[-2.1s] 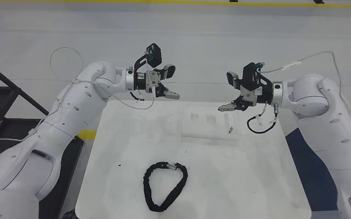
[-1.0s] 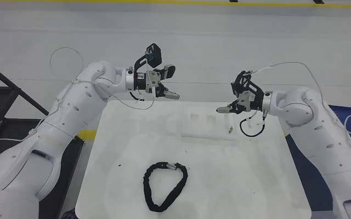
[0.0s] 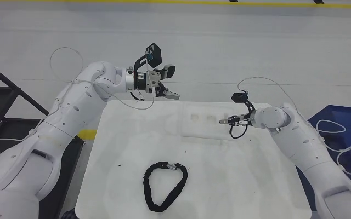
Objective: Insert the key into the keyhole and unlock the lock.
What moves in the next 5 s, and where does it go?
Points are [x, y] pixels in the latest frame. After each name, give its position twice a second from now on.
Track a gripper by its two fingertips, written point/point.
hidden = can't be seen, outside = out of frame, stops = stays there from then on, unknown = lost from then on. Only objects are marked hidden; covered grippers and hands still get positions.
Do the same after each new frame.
small metal key: [231, 130] [231, 130] [231, 130] [231, 130] [231, 130] [230, 130] [228, 127] [224, 120] [222, 116] [224, 113] [225, 112]
robot's right gripper: [219, 122]/[240, 120] [218, 122]/[239, 121] [216, 129]/[238, 127] [218, 129]/[237, 128] [223, 131]/[232, 131] [227, 131]/[230, 131] [230, 128]/[230, 128] [225, 120]/[225, 120] [221, 115]/[221, 115] [225, 112]/[225, 112] [227, 111]/[227, 111]

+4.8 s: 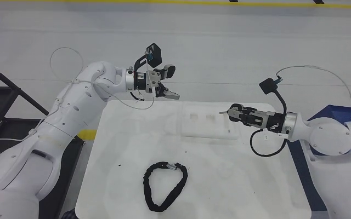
robot's left gripper: [175, 69]/[179, 99] [175, 69]/[179, 99] [171, 77]/[176, 106] [175, 103]/[176, 134] [175, 127]/[170, 158] [173, 142]/[165, 172] [173, 142]/[165, 172] [172, 148]/[164, 178] [172, 151]/[162, 181] [174, 151]/[166, 181] [174, 162]/[172, 168]

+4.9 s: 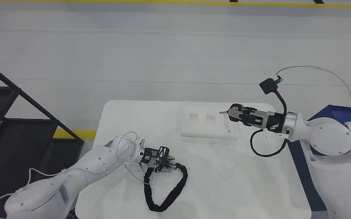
small metal key: [225, 112] [225, 112] [220, 124] [213, 136] [211, 137] [212, 136] [214, 142] [211, 137] [210, 136] stops
black chain lock: [166, 186] [166, 184] [174, 178] [187, 163] [196, 157] [196, 154] [202, 149] stops
robot's left gripper: [175, 159]/[171, 172] [175, 162]/[175, 163] [184, 160]/[184, 161] [192, 152]/[192, 153] [199, 147]/[199, 148] [200, 146]/[199, 147] [204, 140]/[204, 141] [205, 137]/[205, 138] stops
robot's right gripper: [227, 111]/[227, 111] [227, 111]/[227, 111] [222, 120]/[223, 119] [212, 137]/[212, 137] [212, 136]/[212, 136] [213, 135]/[213, 135] [215, 141]/[215, 141] [212, 137]/[212, 137] [211, 135]/[211, 135] stops

